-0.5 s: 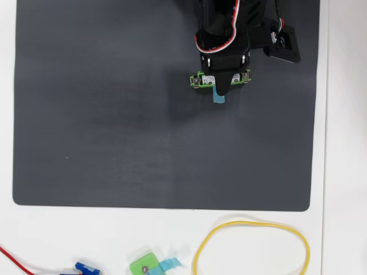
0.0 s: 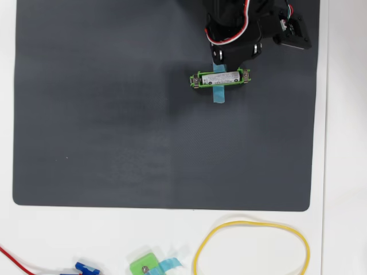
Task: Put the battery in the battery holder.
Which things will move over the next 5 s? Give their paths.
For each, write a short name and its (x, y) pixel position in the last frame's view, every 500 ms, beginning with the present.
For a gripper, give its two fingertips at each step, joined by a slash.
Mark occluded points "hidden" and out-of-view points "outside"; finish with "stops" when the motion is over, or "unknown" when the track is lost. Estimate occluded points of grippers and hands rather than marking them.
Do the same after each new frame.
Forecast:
gripper: (223, 55)/(223, 56) (225, 53)/(225, 53) (221, 50)/(221, 50) (228, 59)/(228, 59) (227, 59)/(227, 59) (227, 61)/(227, 61) (224, 62)/(224, 62) (221, 56)/(221, 56) (222, 59)/(222, 59) (226, 68)/(226, 68) (223, 70)/(223, 70)

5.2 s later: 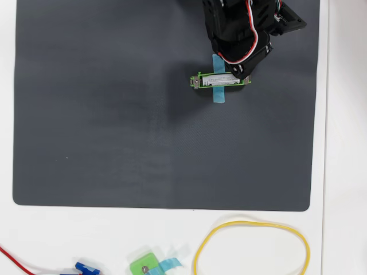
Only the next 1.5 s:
gripper: (222, 71)/(222, 71) (214, 77)/(214, 77) (210, 79)/(210, 79) (206, 85)/(206, 85)

